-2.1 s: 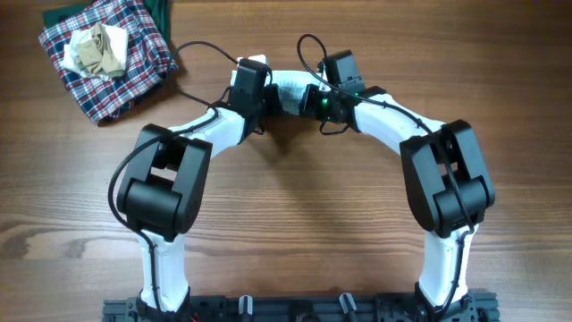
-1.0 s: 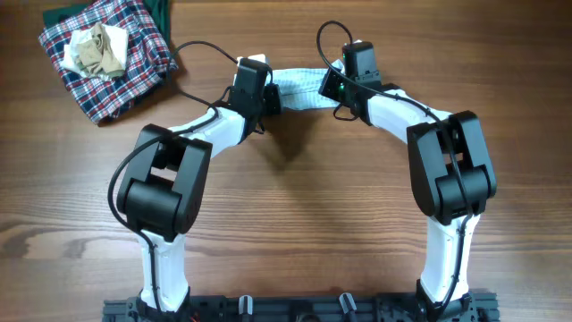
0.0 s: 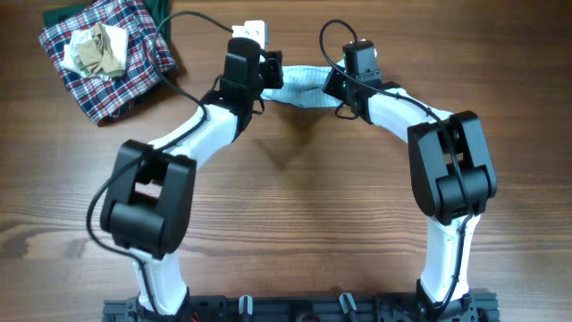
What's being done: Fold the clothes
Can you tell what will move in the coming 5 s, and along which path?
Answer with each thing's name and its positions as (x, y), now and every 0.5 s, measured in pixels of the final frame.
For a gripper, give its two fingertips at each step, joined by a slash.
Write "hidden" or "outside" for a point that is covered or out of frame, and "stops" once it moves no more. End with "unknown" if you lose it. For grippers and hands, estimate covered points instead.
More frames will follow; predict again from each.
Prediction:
light blue striped garment: (300, 86) (297, 85) (292, 84) (282, 85) (278, 86) (278, 86) (280, 87) (274, 91) stops
robot's left gripper: (268, 54)/(280, 54) (276, 81)/(285, 81) (246, 77)/(256, 75) (223, 69)/(236, 67) (216, 69)/(235, 65) (227, 73)/(241, 70) (237, 83)/(245, 81) (231, 97)/(239, 95) (217, 84)/(239, 79) (195, 89)/(225, 80) (194, 92)/(225, 83)
robot's right gripper: (334, 81)/(334, 81) (334, 81)/(334, 81) (342, 87)/(342, 87) (360, 68)/(361, 68) (294, 74)/(294, 74) (298, 83)/(298, 84) (317, 92)/(317, 92) (362, 105)/(363, 105) (336, 68)/(344, 71) (297, 67)/(303, 69) (298, 77)/(302, 78)

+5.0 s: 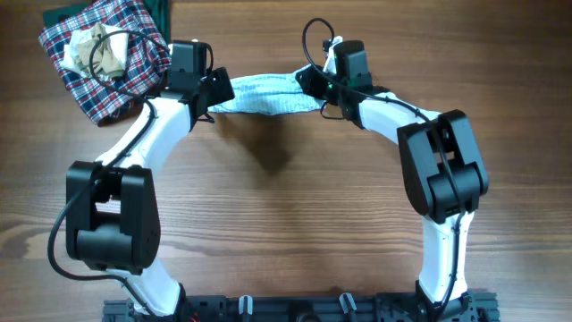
light blue striped garment: (272, 93) (299, 93) (313, 101) (328, 108) (328, 108) (328, 108) (328, 108) (323, 109) (315, 111) (318, 112) (320, 114)
robot's left gripper: (194, 92)/(225, 83) (194, 93)/(225, 84) (201, 94)/(232, 84) (209, 94)/(240, 83) (266, 99)/(292, 93) (257, 98)/(283, 91) (268, 103)/(284, 99) (275, 105)/(275, 105) (254, 96)/(254, 96) (295, 104)/(297, 104) (286, 104)/(312, 106)
robot's right gripper: (298, 77)/(302, 78) (342, 89)/(343, 89) (364, 107)/(364, 107) (364, 69)/(397, 87) (378, 92)/(417, 108) (378, 98)/(417, 113) (376, 100)/(415, 114) (376, 100)/(415, 114) (374, 110)/(412, 124) (368, 110)/(405, 125) (366, 110)/(402, 125)

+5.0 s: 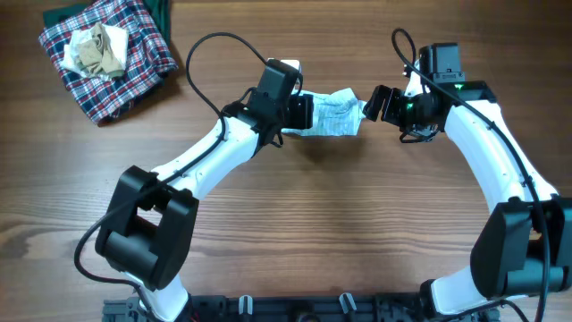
robot's left gripper: (286, 104)/(312, 106) (282, 111)/(314, 112) (286, 114)/(316, 116) (286, 117)/(317, 118) (286, 116)/(318, 117) (286, 98)/(322, 100) (212, 96)/(249, 84) (214, 102)/(251, 90) (214, 108)/(251, 95) stops
robot's right gripper: (366, 110)/(402, 125) (364, 112)/(400, 126) (364, 112)/(400, 126) (364, 112)/(400, 126) (364, 112)/(400, 126) (363, 112)/(400, 126) (363, 109)/(399, 124) (342, 112)/(376, 128) (341, 109)/(374, 126) (334, 118)/(367, 133) (337, 117)/(353, 125)

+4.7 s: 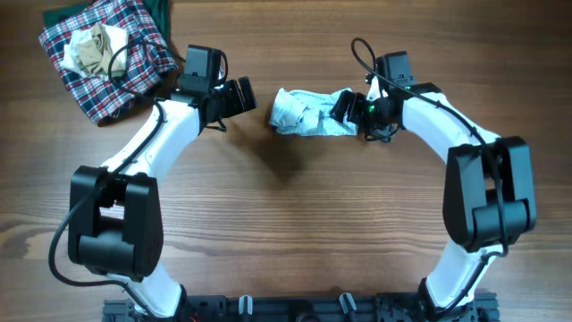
light blue striped garment: (316, 114) (311, 113) (319, 114) (326, 116) (329, 118) (329, 118) (328, 118) (329, 119) (341, 123) (353, 123) (356, 125)
robot's right gripper: (332, 114)/(363, 129) (343, 123)/(347, 125) (353, 125)/(353, 126) (364, 123)/(371, 126) (358, 123)/(390, 139) (349, 125)/(378, 142) (347, 121)/(376, 137) (359, 128)/(364, 130) (383, 131)/(383, 131) (375, 116)/(376, 116) (359, 117)/(399, 125)

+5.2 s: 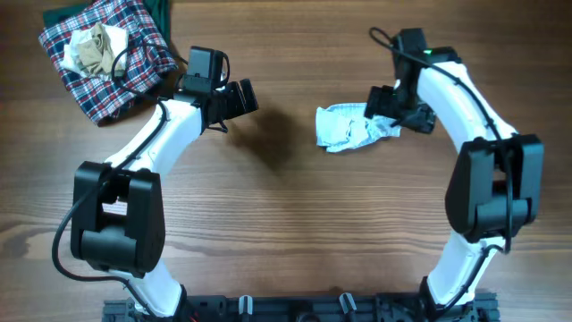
light blue striped garment: (357, 125) (357, 125) (357, 125) (357, 124) (359, 128) (366, 138) (364, 142) (363, 144) (357, 145) (357, 147) (364, 149)
robot's left gripper: (217, 110)/(253, 98) (217, 111)/(253, 98) (217, 111)/(253, 98) (217, 111)/(253, 99) (217, 111)/(253, 99) (217, 112)/(253, 99) (218, 115)/(254, 101) (271, 122)/(307, 114) (321, 144)/(357, 147) (321, 145)/(357, 147) (324, 140)/(360, 142)
robot's right gripper: (374, 117)/(414, 128) (371, 120)/(406, 135) (369, 110)/(401, 128) (376, 116)/(389, 124) (402, 125)/(403, 125) (405, 133)/(405, 133) (394, 136)/(395, 136) (390, 137)/(393, 138) (377, 141)/(380, 142) (376, 138)/(379, 139) (374, 117)/(392, 120)

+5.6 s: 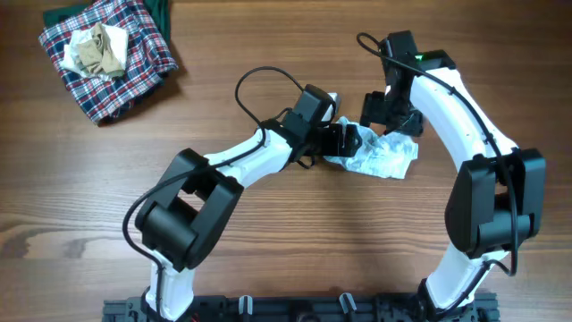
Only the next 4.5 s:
light blue striped garment: (372, 152) (372, 152) (372, 152) (372, 153) (374, 151) (375, 152) (376, 153) (376, 155) (376, 157) (314, 127)
robot's left gripper: (326, 140)/(361, 142) (326, 123)/(364, 128) (327, 138)/(362, 143) (328, 137)/(363, 142) (299, 125)/(333, 124) (320, 139)/(353, 141) (328, 139)/(359, 141) (332, 156)/(349, 156) (336, 162)/(336, 162) (269, 130)/(269, 130)
robot's right gripper: (368, 124)/(401, 131) (374, 128)/(374, 128) (386, 158)/(386, 158) (410, 163)/(410, 163) (402, 142)/(411, 145) (387, 130)/(416, 141) (386, 122)/(417, 133) stops

